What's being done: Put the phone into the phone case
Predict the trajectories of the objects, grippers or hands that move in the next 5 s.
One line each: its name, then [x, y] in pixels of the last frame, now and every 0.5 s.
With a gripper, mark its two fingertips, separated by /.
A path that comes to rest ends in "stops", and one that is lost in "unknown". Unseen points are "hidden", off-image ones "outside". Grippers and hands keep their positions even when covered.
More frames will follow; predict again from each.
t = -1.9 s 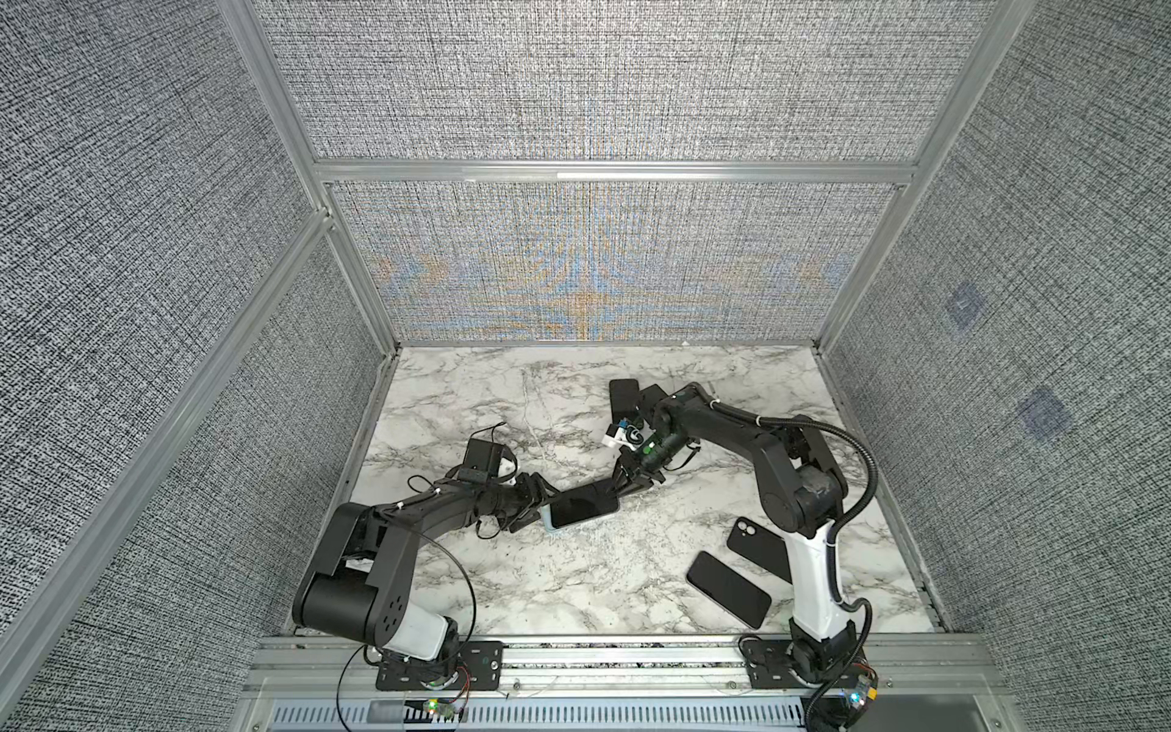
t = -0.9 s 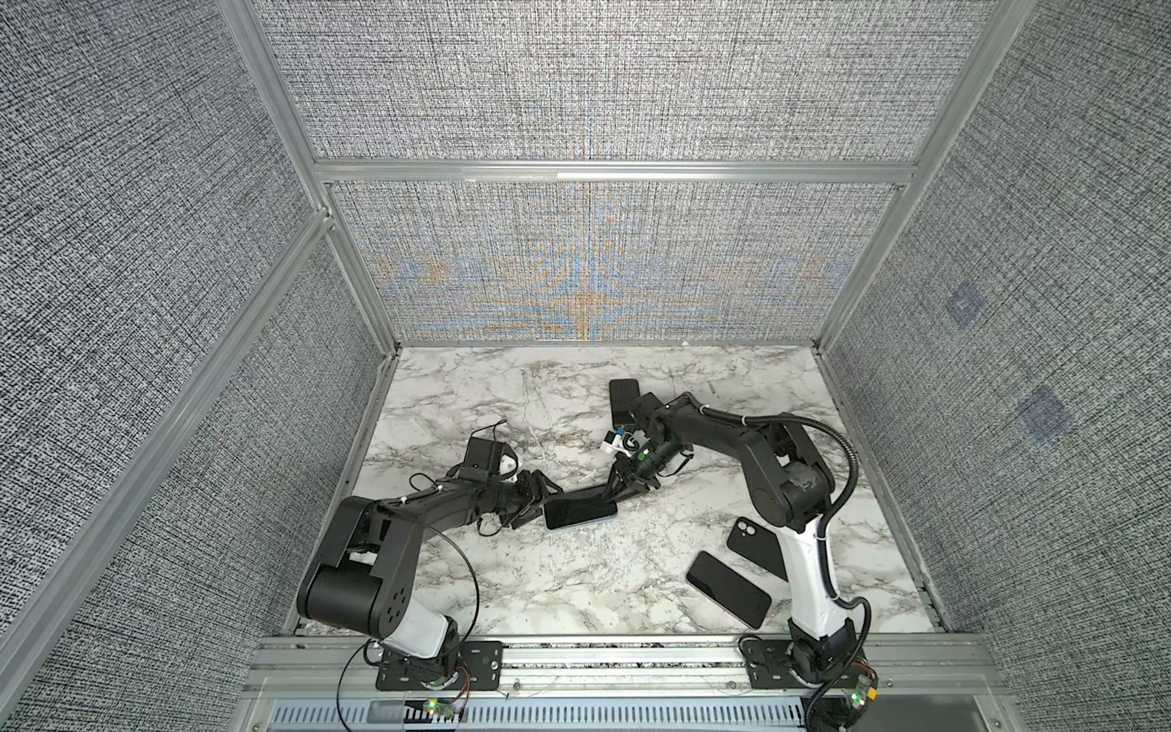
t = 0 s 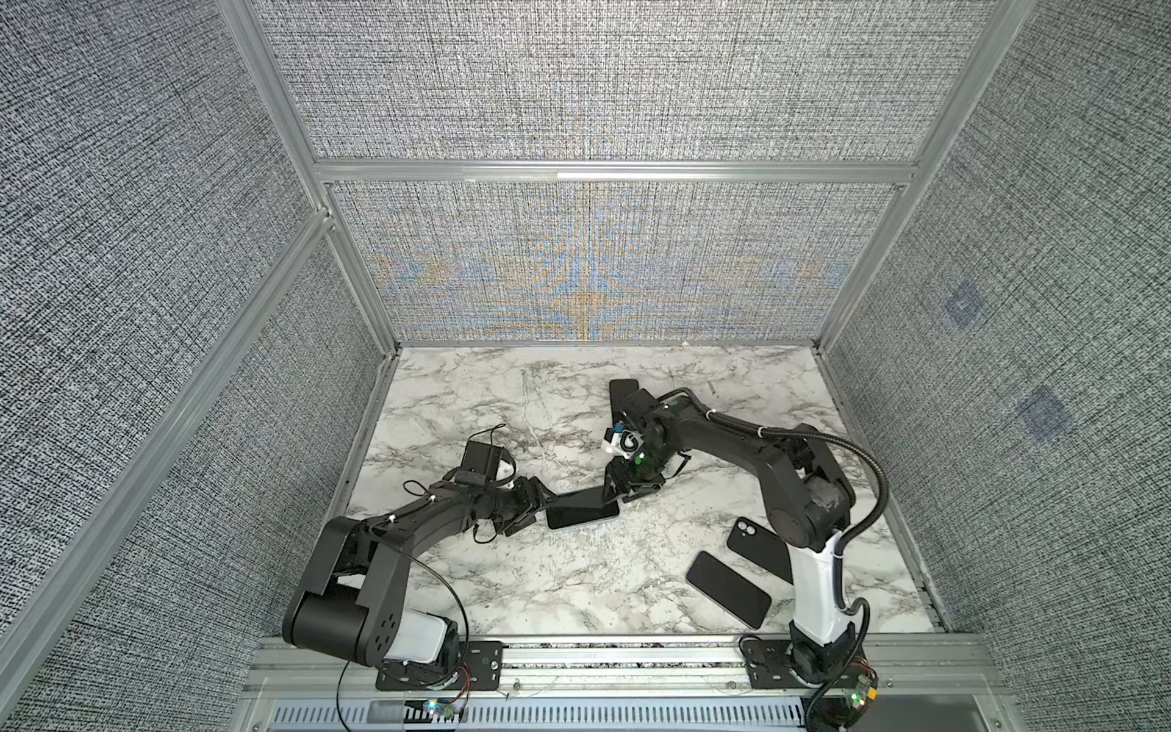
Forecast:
robot's right gripper: [605, 501]/[624, 500] [615, 512]/[627, 509] [614, 509]/[625, 507] [613, 509]/[622, 507] [612, 510]/[620, 508] [613, 512]/[619, 511] [614, 513]/[618, 512] [614, 514]/[618, 513] stops

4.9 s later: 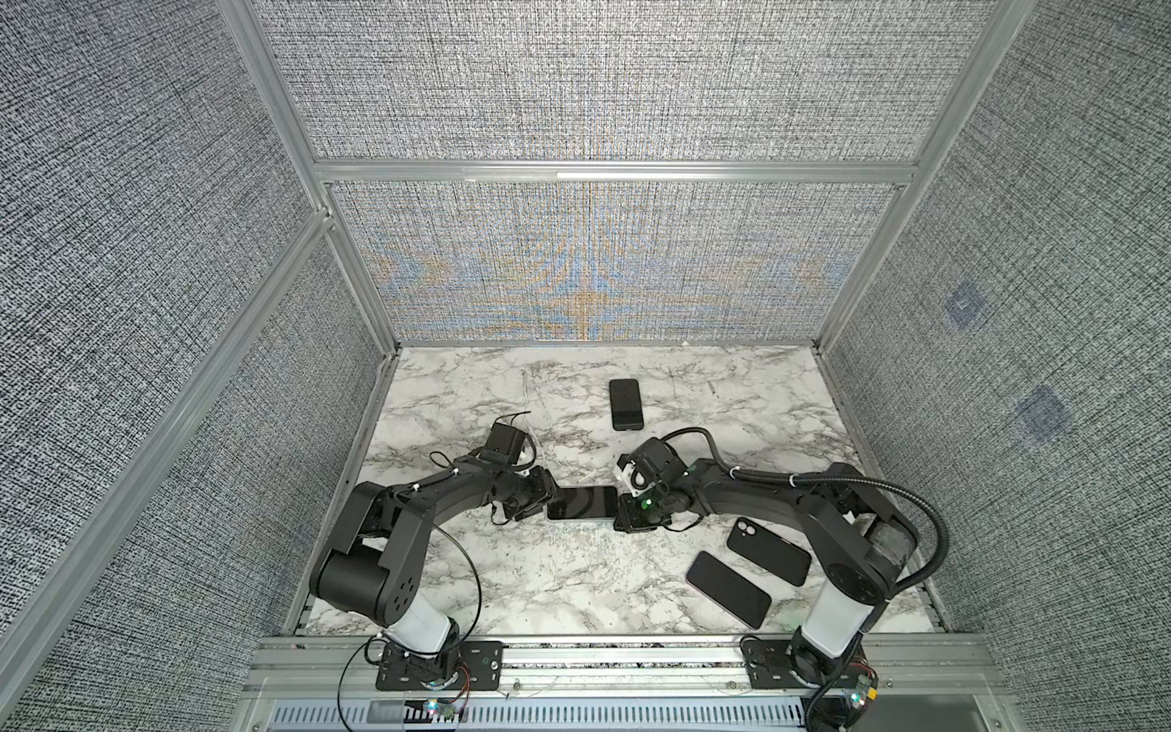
robot's left gripper: [542, 508]/[563, 495] [542, 529]/[566, 514] [560, 527]/[582, 513] [571, 507]/[590, 495] [575, 528]/[593, 516] [582, 537]/[596, 529] [574, 538]/[584, 532] [583, 540]/[585, 539] [583, 540]/[585, 538] [576, 536]/[587, 529] [576, 529]/[586, 522]
robot's right gripper: [615, 527]/[619, 527] [608, 492]/[621, 488] [597, 488]/[612, 483] [604, 506]/[615, 503] [605, 518]/[616, 515] stops

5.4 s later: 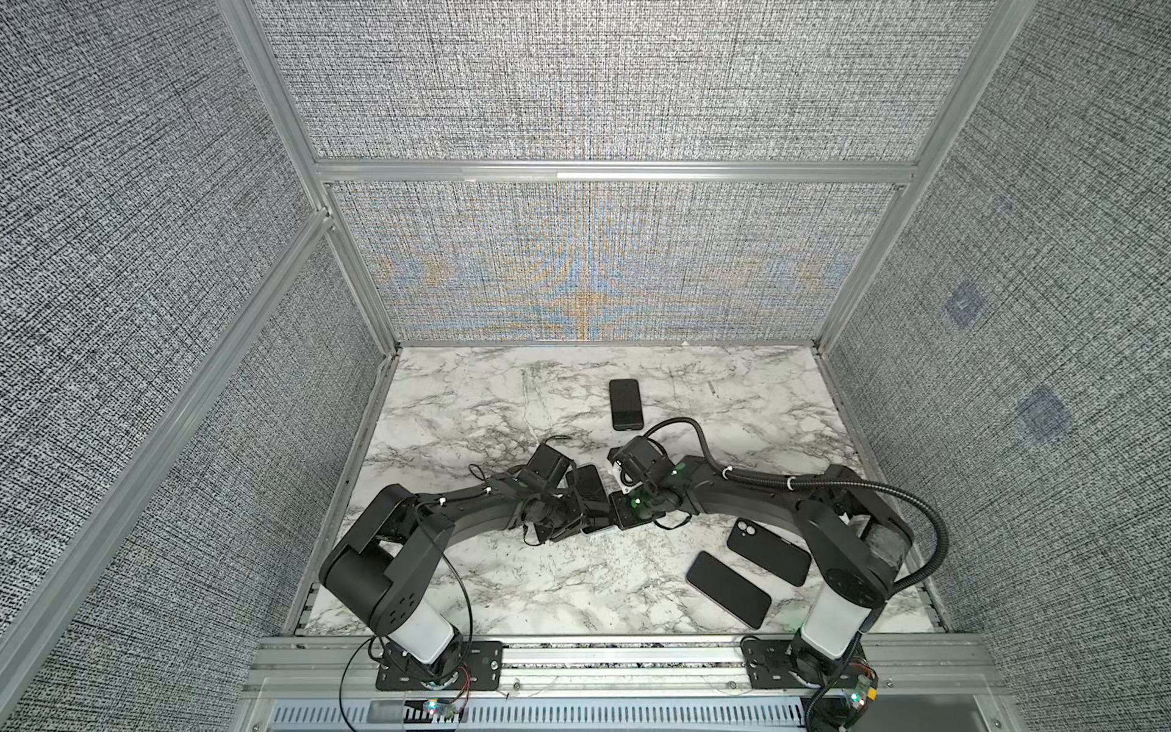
robot's left gripper: [579, 530]/[589, 524] [580, 530]/[589, 524] [581, 530]/[588, 524] [576, 529]/[586, 523] [564, 527]/[580, 518] [563, 530]/[580, 521] [562, 529]/[578, 520] [533, 525]/[559, 508] [519, 532]/[554, 510] stops
robot's right gripper: [610, 520]/[616, 518] [610, 521]/[615, 520] [611, 522]/[614, 522] [609, 518]/[613, 516] [610, 516]/[617, 513] [611, 520]/[618, 517] [612, 521]/[619, 518] [584, 507]/[611, 497] [573, 507]/[612, 492] stops

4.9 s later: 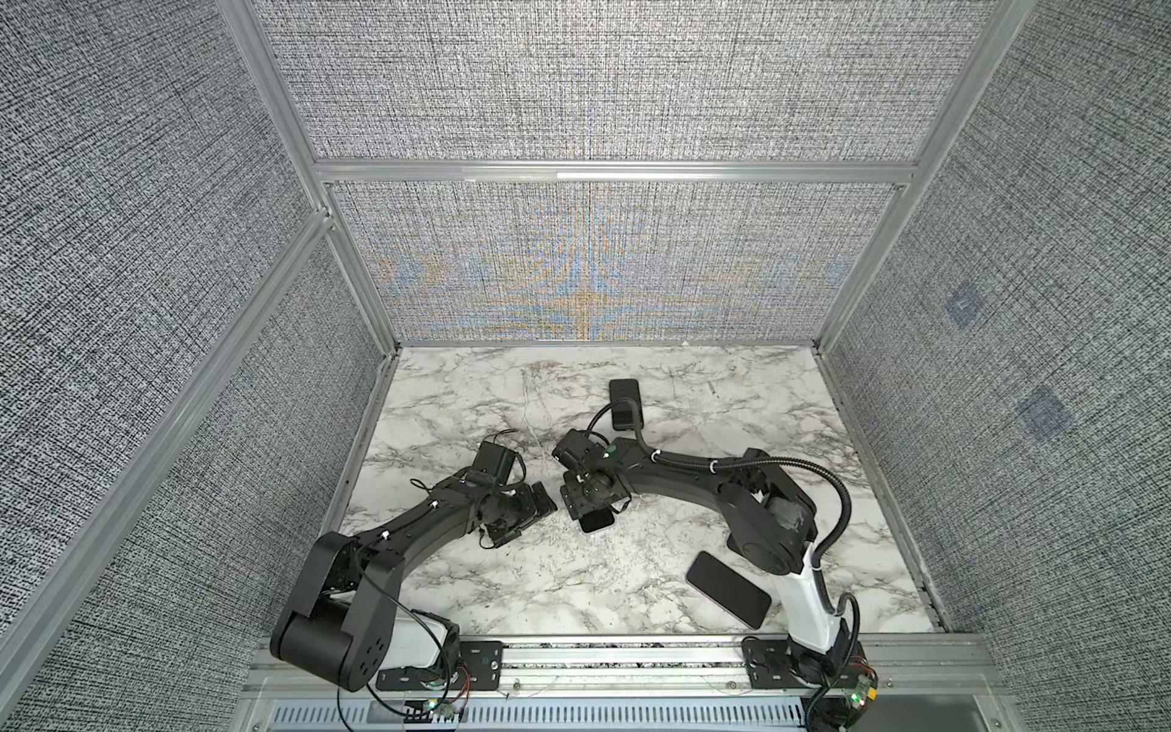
black phone: [589, 500] [593, 500] [603, 488] [612, 476] [637, 446] [666, 407] stops
light blue phone case: [589, 501] [593, 501] [603, 489] [612, 477] [637, 448] [666, 409] stops
robot's left gripper: [521, 531]/[555, 509] [520, 532]/[553, 509] [513, 536]/[547, 513] [513, 532]/[547, 510] [529, 501]/[562, 481] [557, 460]/[588, 443] [560, 461]/[591, 444] [559, 466]/[589, 449] [556, 468]/[587, 450] [556, 468]/[587, 451] [570, 481]/[602, 467]
robot's right gripper: [574, 506]/[605, 492] [574, 506]/[608, 490] [574, 508]/[606, 492] [584, 496]/[615, 482] [627, 447]/[659, 439] [658, 402]/[688, 399] [654, 397]/[683, 395] [656, 398]/[685, 396] [655, 401]/[685, 399] [654, 396]/[686, 394] [687, 422]/[723, 420]

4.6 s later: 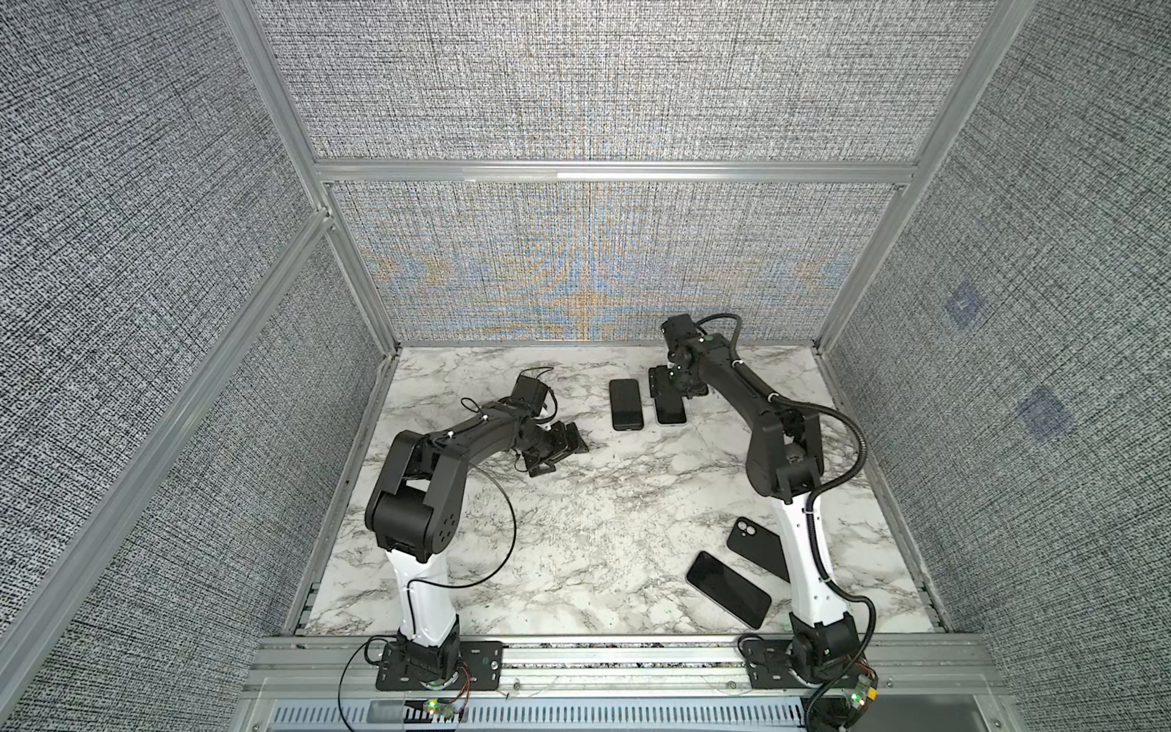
black phone case: [768, 551] [768, 551] [768, 551] [768, 551] [763, 543] [747, 528] [693, 512] [637, 503] stops
robot's left gripper: [556, 467]/[587, 450] [575, 490]/[608, 476] [579, 506]/[614, 493] [578, 508]/[612, 496] [576, 507]/[611, 495] [575, 508]/[609, 496] [563, 517]/[597, 504] [543, 528]/[576, 512] [551, 530]/[585, 515] [585, 539]/[620, 531] [591, 541]/[626, 533]
robot's right gripper: [656, 391]/[689, 389] [695, 439]/[733, 437] [715, 516]/[751, 523] [711, 533]/[731, 536] [721, 534]/[727, 535] [717, 528]/[718, 528] [658, 514]/[658, 514] [596, 508]/[599, 508] [593, 493]/[605, 492] [644, 477]/[665, 475] [634, 481]/[657, 479]

